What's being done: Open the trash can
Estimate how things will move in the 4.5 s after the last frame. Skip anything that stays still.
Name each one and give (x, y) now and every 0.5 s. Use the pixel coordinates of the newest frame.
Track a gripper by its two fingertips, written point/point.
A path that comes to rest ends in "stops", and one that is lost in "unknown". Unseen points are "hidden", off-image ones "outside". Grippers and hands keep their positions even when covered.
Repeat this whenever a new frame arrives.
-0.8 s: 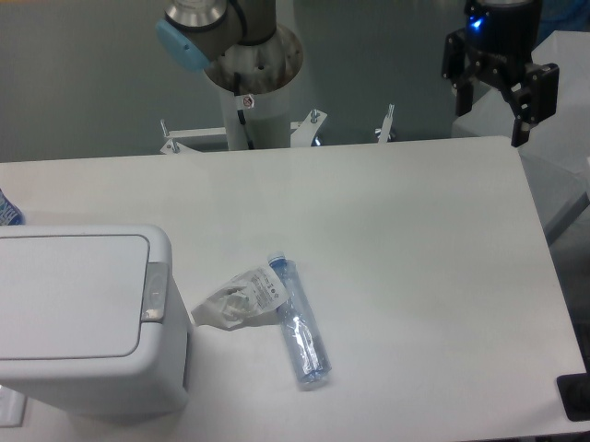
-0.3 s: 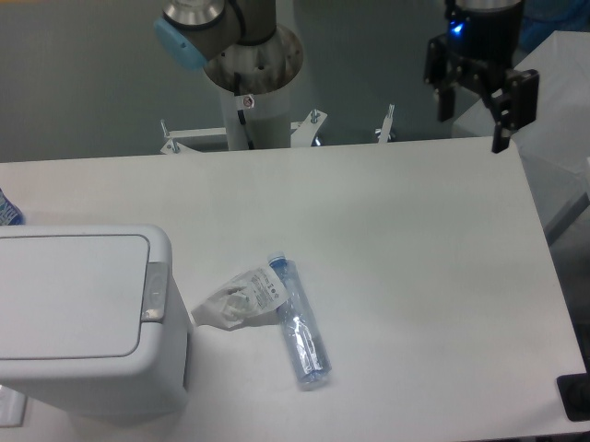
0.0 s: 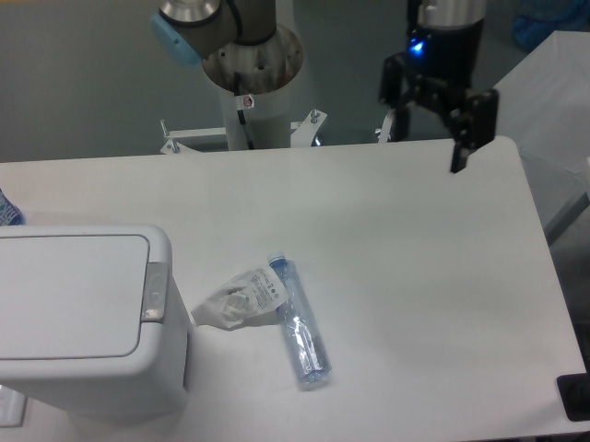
white trash can lid: (70, 296) (70, 296) (70, 296) (70, 296) (70, 296) (70, 296) (70, 296) (70, 296) (40, 289) hidden
gripper: (457, 167)/(403, 139) (393, 201)/(326, 179) (320, 234)/(245, 221) (273, 267)/(199, 263) (250, 283)/(176, 279) (244, 291)/(170, 287) (243, 294)/(170, 289) (241, 296)/(168, 291) stops

